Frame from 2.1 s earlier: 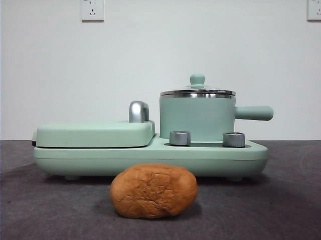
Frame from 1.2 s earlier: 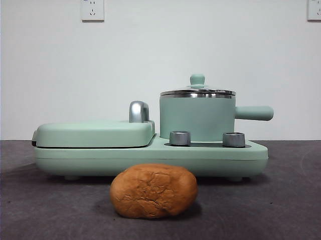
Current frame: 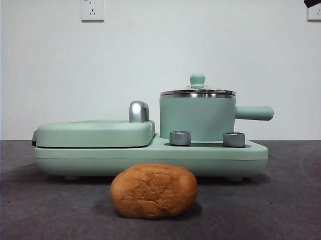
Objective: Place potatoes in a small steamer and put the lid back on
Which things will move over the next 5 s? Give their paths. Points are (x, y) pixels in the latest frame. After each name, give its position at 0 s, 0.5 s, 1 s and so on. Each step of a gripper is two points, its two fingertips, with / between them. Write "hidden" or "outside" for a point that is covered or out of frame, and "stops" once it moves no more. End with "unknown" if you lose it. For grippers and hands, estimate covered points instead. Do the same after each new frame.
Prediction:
glass lid with green knob: (198, 89) (198, 89) (198, 89) (198, 89) (198, 89) (198, 89) (198, 89) (197, 75) (184, 24) (152, 10) (103, 12)
left gripper: outside (148, 36)/(162, 30) (185, 63)/(200, 59) (197, 73)/(208, 70) (204, 77)/(209, 75) (205, 83)/(208, 81) (205, 83)/(207, 81) (204, 67)/(206, 65) (191, 12)/(194, 10) (169, 0)/(173, 0) outside

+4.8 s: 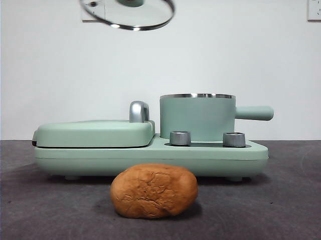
glass lid with green knob: (128, 6) (62, 22) (22, 23) (17, 26) stops
brown potato: (153, 191) (153, 191) (153, 191) (153, 191) (153, 191) (155, 183) (184, 75) (200, 29) (197, 64) hidden hidden
right gripper: outside outside (224, 43)/(234, 51) (177, 110)/(184, 114) (156, 162)/(165, 161) (158, 179)/(168, 173) (184, 71)/(199, 68) (198, 24)/(215, 23) (193, 61)/(211, 59) (190, 95)/(205, 92) (188, 107)/(207, 105)

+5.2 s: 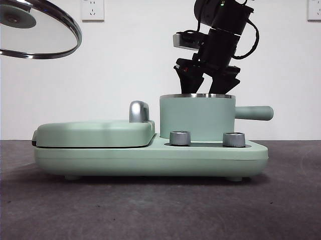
glass lid with green knob: (16, 25) (16, 25) (21, 24) (60, 20) (114, 35) (156, 60) (178, 72) (191, 81) (194, 84) (196, 87) (198, 87)
left gripper: outside outside outside outside (124, 22)/(129, 19) (163, 48)/(166, 45) (185, 62)/(188, 60) (198, 72)/(201, 70) (200, 76)/(203, 74) (203, 80)/(206, 78) (205, 80)/(208, 79)
right gripper: (187, 107)/(211, 106) (211, 12)/(236, 18) (271, 0)/(296, 11) (318, 5)/(320, 15) outside outside outside outside outside outside outside

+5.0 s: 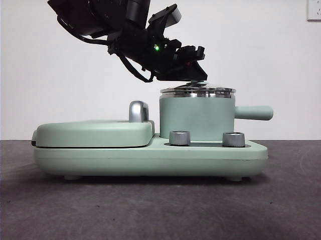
left gripper: (205, 80)/(208, 79) (205, 82)/(208, 80) (201, 82)/(208, 80) (192, 81)/(210, 79) (185, 65)/(205, 60) (138, 37)/(157, 26) outside outside outside outside outside

